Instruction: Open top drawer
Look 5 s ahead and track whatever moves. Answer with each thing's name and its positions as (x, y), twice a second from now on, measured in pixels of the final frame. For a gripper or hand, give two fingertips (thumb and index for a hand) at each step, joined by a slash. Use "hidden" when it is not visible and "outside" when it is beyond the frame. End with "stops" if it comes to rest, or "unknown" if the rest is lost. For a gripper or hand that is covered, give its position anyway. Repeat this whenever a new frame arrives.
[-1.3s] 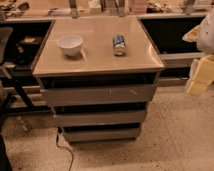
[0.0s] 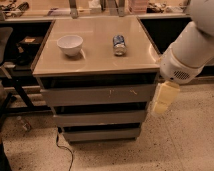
robot gripper with yellow fingers: (156, 62)/(155, 116) (149, 70)/(147, 118) (141, 78)/(139, 121) (134, 84)/(131, 123) (126, 88)/(121, 122) (123, 87)/(119, 118) (120, 86)/(116, 115) (118, 85)/(114, 112) (116, 85)/(113, 112) (119, 89)/(116, 117) (122, 92)/(118, 121)
human hand: outside outside outside outside outside (4, 111)/(0, 115) (7, 109)/(1, 113) (11, 111)/(3, 113) (12, 125)/(3, 127) outside outside

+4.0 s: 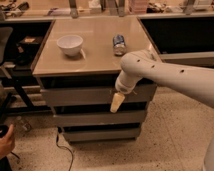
gray top drawer: (99, 89) (99, 91) (99, 93) (99, 95) (99, 100) (99, 103) (99, 103) (99, 103) (99, 105) (100, 106) (100, 107)
robot gripper with yellow fingers: (116, 85)/(113, 112) (119, 89)/(116, 117) (122, 92)/(118, 121) (126, 96)/(124, 127) (136, 100)/(134, 135) (140, 102)/(138, 139) (138, 101)/(137, 137) (140, 104)/(140, 140) (146, 107)/(147, 144) (148, 109)/(151, 147) (150, 111)/(153, 150)

